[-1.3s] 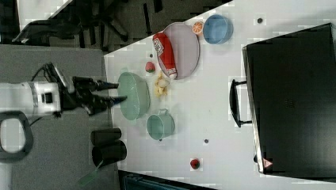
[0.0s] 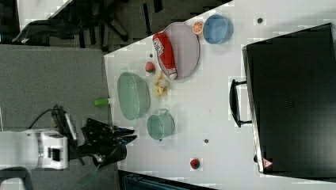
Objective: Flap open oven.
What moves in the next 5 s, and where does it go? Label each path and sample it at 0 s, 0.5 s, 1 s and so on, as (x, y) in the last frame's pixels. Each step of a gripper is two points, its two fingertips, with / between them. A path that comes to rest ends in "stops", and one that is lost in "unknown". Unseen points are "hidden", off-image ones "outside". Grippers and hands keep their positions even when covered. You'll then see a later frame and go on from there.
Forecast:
oven door with black handle: (248, 103) (248, 103) (248, 103) (248, 103) (246, 103) (245, 103) (244, 102) (239, 102) stops
black two-finger gripper: (135, 131)/(137, 136) (170, 124)/(171, 129) (204, 117)/(206, 121) (239, 110)/(240, 113) (241, 108)/(242, 111) (241, 106)/(242, 109) (241, 105)/(242, 107) (229, 103)/(229, 105) (223, 102)/(224, 104) (223, 102)/(223, 104) (213, 101)/(214, 104)

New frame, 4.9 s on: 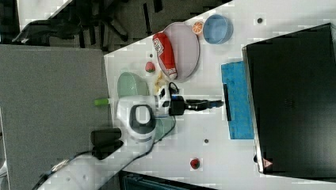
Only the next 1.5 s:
black two-finger gripper: (222, 102)/(223, 104) (184, 99)/(186, 103) (153, 103)/(155, 107) (131, 115)/(133, 120)

